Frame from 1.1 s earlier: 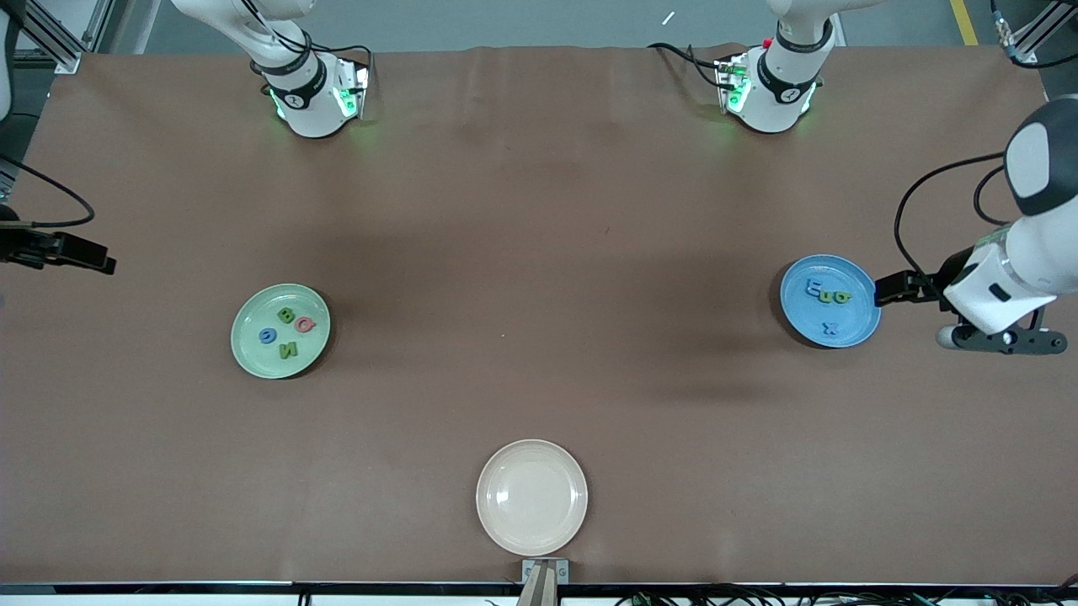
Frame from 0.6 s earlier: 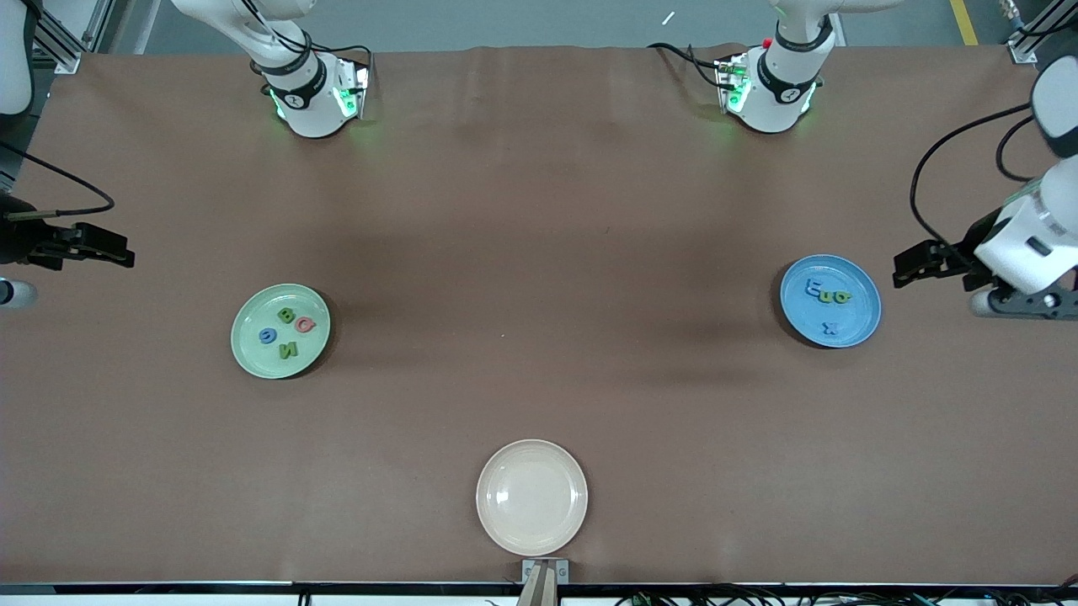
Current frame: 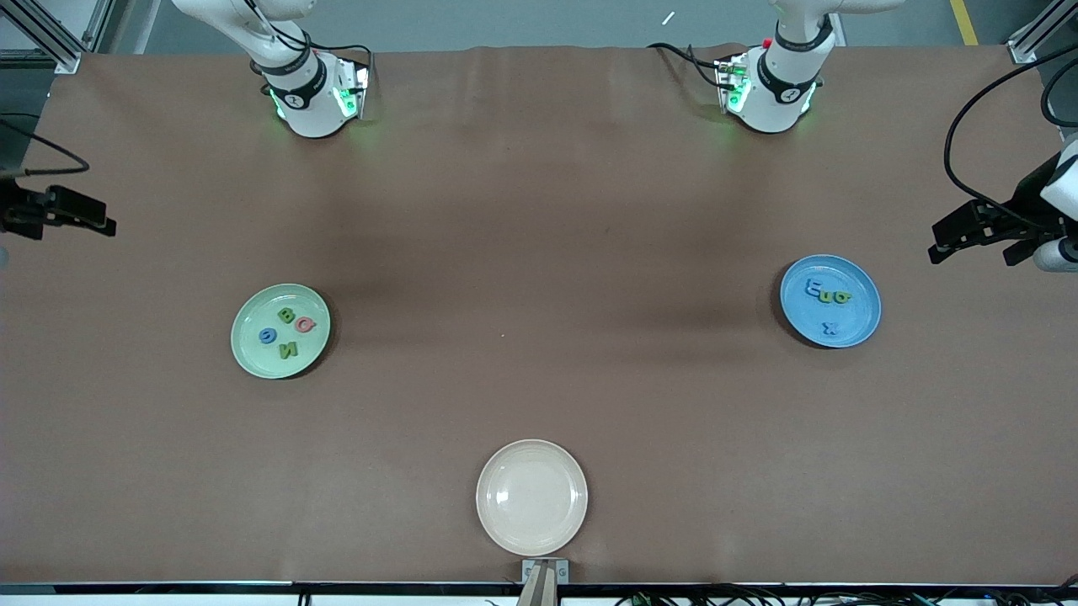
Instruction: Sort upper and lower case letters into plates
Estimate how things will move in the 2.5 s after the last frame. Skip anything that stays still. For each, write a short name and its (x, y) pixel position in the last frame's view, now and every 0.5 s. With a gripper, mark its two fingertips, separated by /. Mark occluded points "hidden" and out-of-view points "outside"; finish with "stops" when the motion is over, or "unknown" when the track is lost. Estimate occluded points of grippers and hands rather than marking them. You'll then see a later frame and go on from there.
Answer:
robot's left gripper: (934, 259)/(1002, 260) (947, 249)/(1018, 250) (961, 230)/(1033, 231) (961, 210)/(1034, 209) (948, 211)/(1020, 210) (948, 211)/(1021, 210)
robot's right gripper: (46, 234)/(112, 230) (33, 193)/(101, 189) (33, 189)/(101, 185) (36, 202)/(104, 198) (45, 197)/(112, 192) (47, 192)/(114, 187)

